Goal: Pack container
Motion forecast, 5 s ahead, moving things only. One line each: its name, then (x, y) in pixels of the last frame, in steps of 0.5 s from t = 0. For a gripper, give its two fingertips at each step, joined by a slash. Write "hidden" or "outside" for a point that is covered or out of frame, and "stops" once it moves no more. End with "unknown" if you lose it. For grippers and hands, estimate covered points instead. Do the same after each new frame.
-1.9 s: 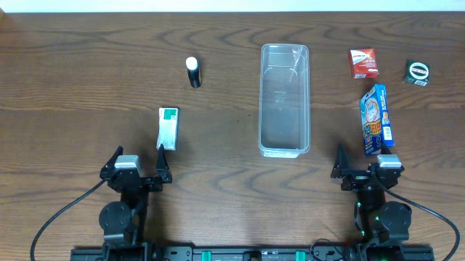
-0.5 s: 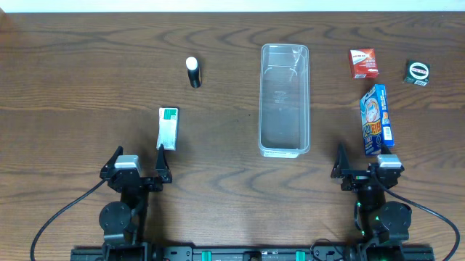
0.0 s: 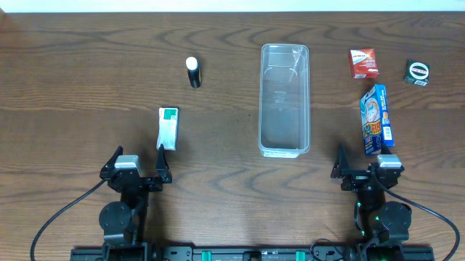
blue KoolFever box: (377, 120) (377, 120) (377, 120) (377, 120) (377, 120) (377, 120) (377, 120) (377, 120) (376, 109) (374, 90) (365, 65)
robot's right gripper: (341, 144)/(381, 145) (337, 145)/(374, 145) (344, 137)/(386, 131) (408, 96)/(461, 103) (396, 93)/(442, 97) (372, 107)/(410, 101) (368, 117)/(403, 112) (365, 123)/(390, 121) (373, 120)/(382, 119) (375, 109)/(380, 109) (361, 62)/(365, 62)

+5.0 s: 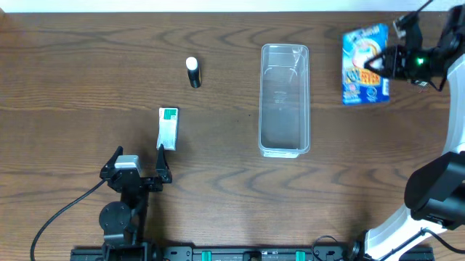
blue KoolFever box: (365, 65) (309, 43) (292, 48) (283, 63) (277, 75) (276, 83) (273, 85) (272, 85) (279, 90) stops
robot's right gripper: (361, 62)/(365, 62) (307, 40)/(311, 41) (290, 48)/(295, 49) (278, 67)/(284, 68) (277, 71)/(283, 72) (277, 82)/(284, 83) (280, 75)/(288, 76) (269, 66)/(269, 66) (271, 81)/(271, 81) (282, 83)/(284, 83) (315, 43)/(353, 42)

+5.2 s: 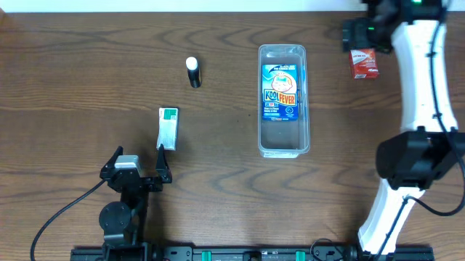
small red box: (363, 63) (363, 63) (363, 63) (363, 63) (363, 64) (363, 63) (358, 52) (310, 51) (286, 63) (284, 67) (281, 72)
robot's right gripper: (349, 43)/(389, 41) (367, 43)/(403, 40) (353, 62)/(385, 59) (341, 66)/(371, 63) (346, 66)/(370, 64) (350, 68)/(369, 66) (348, 51)/(369, 52) (285, 54)/(307, 54) (274, 64)/(297, 65) (273, 73)/(297, 73) (269, 77)/(293, 76)

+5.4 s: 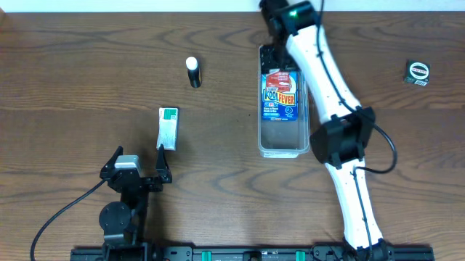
dark green box with white circle: (417, 73) (417, 73) (417, 73) (417, 73) (417, 73) (417, 73) (417, 73) (417, 73) (416, 73) (412, 64) (376, 45)
robot's right gripper: (271, 68)/(297, 66) (389, 39)/(432, 41) (410, 51)/(446, 56) (411, 62)/(445, 67) (411, 61)/(444, 66) (406, 65)/(438, 70) (401, 71)/(432, 76) (403, 72)/(430, 77) (408, 73)/(428, 76) (404, 66)/(423, 71) (365, 36)/(384, 39)

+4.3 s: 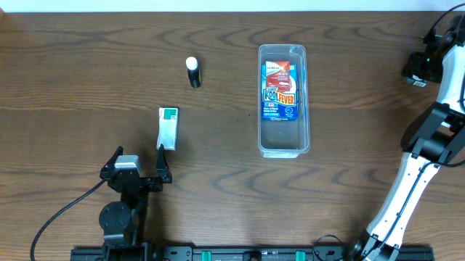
dark green box with white circle: (416, 74) (407, 49) (331, 38) (296, 56) (283, 65) (281, 69) stops
robot's right gripper: (406, 73)/(425, 77) (392, 44)/(411, 49) (310, 41)/(329, 41) (275, 62)/(295, 61) (272, 72)/(293, 72) (269, 69)/(291, 70) (268, 68)/(291, 68) (275, 47)/(300, 49) (352, 40)/(379, 47) (416, 54)/(454, 75) (416, 60)/(452, 81)

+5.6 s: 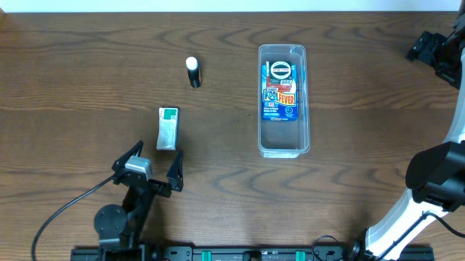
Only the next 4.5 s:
robot's left gripper: (142, 141)/(180, 150) (144, 121)/(180, 123) (138, 135)/(172, 124) (149, 129)/(182, 124) (149, 131)/(181, 127) (151, 131)/(183, 129) (150, 132)/(182, 130) stops

